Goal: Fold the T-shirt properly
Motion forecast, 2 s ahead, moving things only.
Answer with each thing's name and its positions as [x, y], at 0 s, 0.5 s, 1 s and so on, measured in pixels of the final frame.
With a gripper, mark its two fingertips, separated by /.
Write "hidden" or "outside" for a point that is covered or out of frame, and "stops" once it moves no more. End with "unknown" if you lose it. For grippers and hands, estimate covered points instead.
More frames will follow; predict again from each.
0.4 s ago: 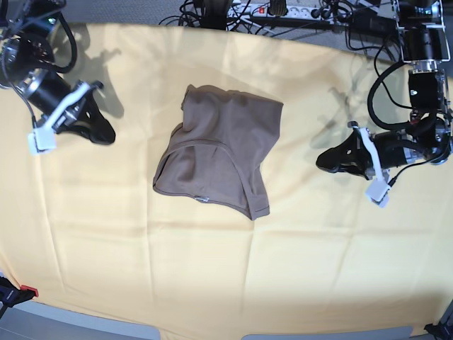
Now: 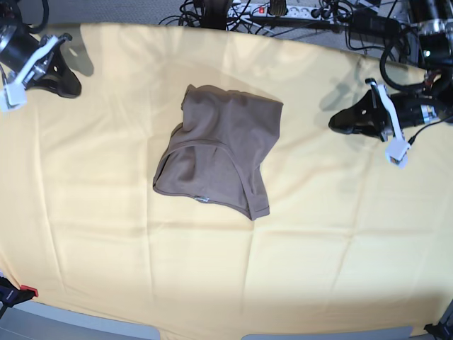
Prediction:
robot's left gripper: [332, 125]/[332, 124] [331, 20]/[330, 20] outside outside [302, 14]/[302, 14]
robot's right gripper: [77, 94]/[76, 95] [64, 19]/[63, 19] outside outside [127, 7]/[126, 7]

